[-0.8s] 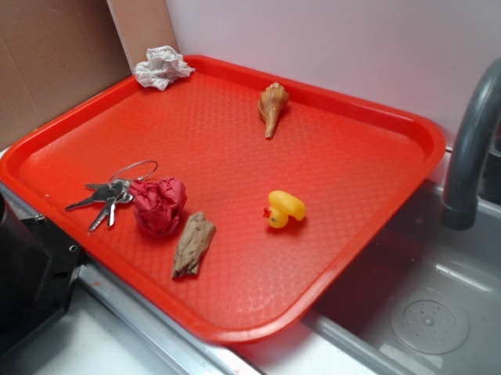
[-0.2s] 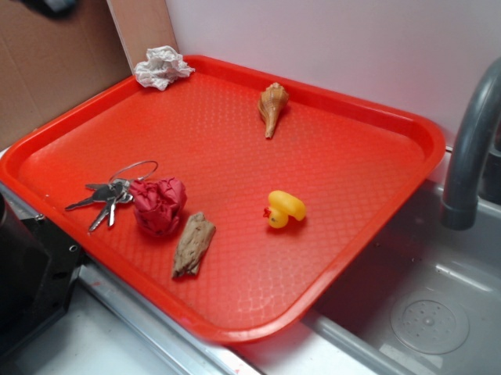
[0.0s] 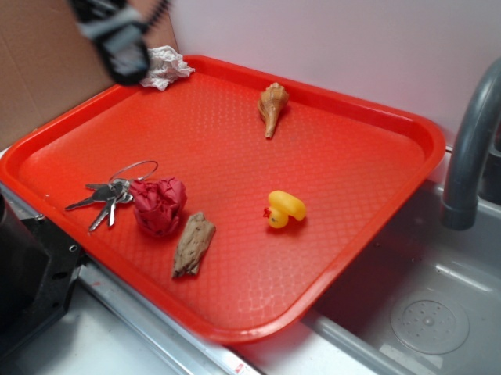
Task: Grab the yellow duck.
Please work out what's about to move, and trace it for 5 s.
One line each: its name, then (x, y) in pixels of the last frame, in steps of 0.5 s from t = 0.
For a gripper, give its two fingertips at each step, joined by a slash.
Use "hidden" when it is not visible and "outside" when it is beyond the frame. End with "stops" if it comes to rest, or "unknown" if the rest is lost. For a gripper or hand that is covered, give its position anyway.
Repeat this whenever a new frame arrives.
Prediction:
yellow rubber duck: (285, 209) (285, 209) (285, 209) (293, 209) (299, 208) (302, 199) (305, 190) (289, 192) (260, 202) (237, 209) hidden
robot's right gripper: (119, 48)/(141, 77) (235, 138)/(220, 187) (270, 211)/(259, 266) (279, 225)/(268, 281) (282, 218)/(272, 272) (341, 191)/(339, 238) (375, 175)/(376, 215) (299, 184)/(297, 207) (253, 171)/(257, 213) (220, 186)/(242, 221) (238, 208)/(257, 242)

